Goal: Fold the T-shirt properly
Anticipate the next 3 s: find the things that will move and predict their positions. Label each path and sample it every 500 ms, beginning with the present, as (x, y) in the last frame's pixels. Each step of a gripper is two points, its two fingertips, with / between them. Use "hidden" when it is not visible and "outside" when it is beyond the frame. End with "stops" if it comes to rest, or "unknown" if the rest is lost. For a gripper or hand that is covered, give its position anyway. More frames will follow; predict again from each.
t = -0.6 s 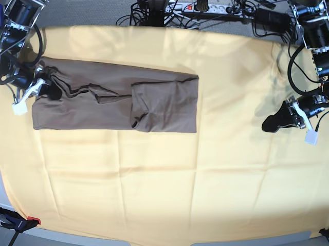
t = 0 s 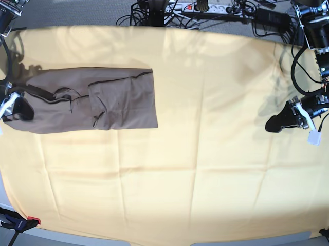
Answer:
brown T-shirt: (84, 100) (105, 103) (122, 105) (135, 105) (140, 105) stops
robot's right gripper: (31, 121)/(30, 121) (87, 121)/(85, 122) (149, 111)/(148, 113) (178, 92)/(164, 119) (157, 90)/(141, 115) (140, 70)/(129, 95) (128, 77)/(115, 100)

